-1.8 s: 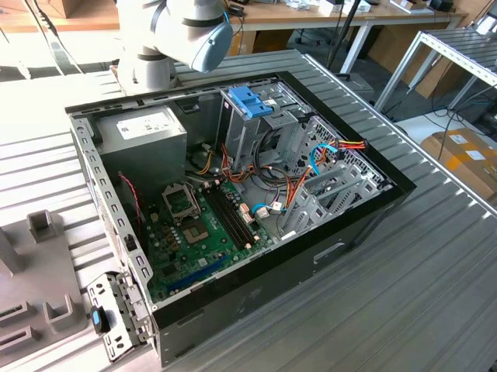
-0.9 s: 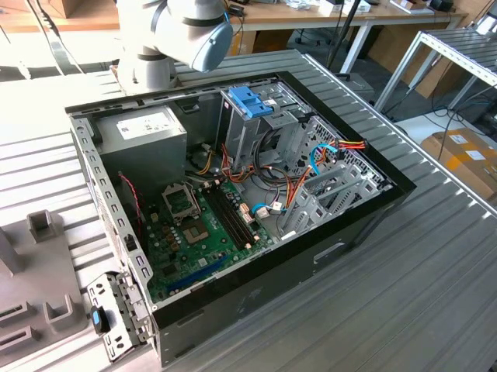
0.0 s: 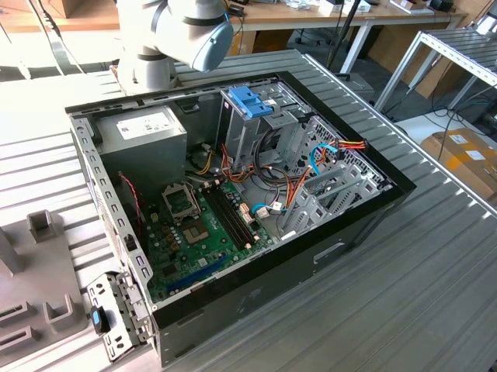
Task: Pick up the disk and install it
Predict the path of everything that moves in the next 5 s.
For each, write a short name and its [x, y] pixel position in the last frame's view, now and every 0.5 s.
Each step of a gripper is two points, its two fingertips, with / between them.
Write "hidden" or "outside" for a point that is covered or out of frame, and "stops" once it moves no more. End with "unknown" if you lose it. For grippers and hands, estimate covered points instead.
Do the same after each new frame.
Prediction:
hard disk in blue caddy: hidden hidden hidden hidden [2, 102] [3, 98] [5, 94] [6, 88] [8, 83] [9, 78] [13, 72]

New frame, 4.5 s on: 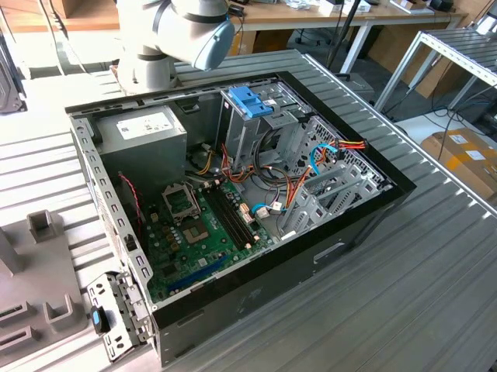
hard disk in blue caddy: [9, 78] [13, 72] [17, 65] [20, 59] [22, 58] [24, 57] [26, 56] [28, 55] [30, 53] stops

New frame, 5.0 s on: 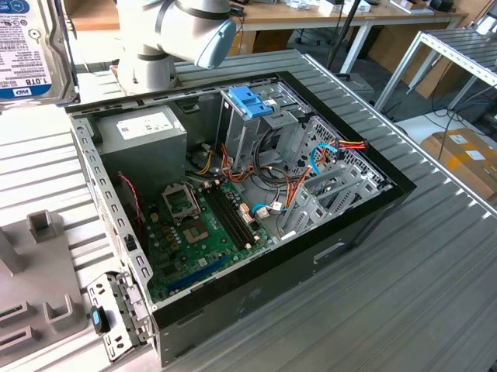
hard disk in blue caddy: [33, 52] [36, 51] [38, 51] [40, 50] [42, 50] [45, 49] [47, 49] [50, 48] [54, 47] [59, 46] [63, 46]
gripper: outside outside outside outside outside outside outside outside outside/[0, 25] [7, 10]/[11, 25] [13, 9]/[17, 24]

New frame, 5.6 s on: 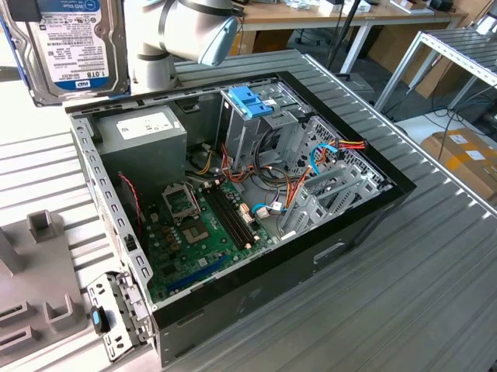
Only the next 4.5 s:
hard disk in blue caddy: [69, 46] [76, 45] [80, 45] [85, 45] [89, 44] [94, 44] [99, 43] [103, 43] [106, 43] [111, 43]
gripper: [22, 9]/[26, 24] [29, 9]/[34, 23] [35, 8]/[40, 23] [41, 8]/[46, 22] [47, 8]/[53, 22] [53, 8]/[58, 22] [57, 7]/[63, 21] [62, 7]/[68, 21] [68, 7]/[74, 21] [72, 7]/[78, 20]

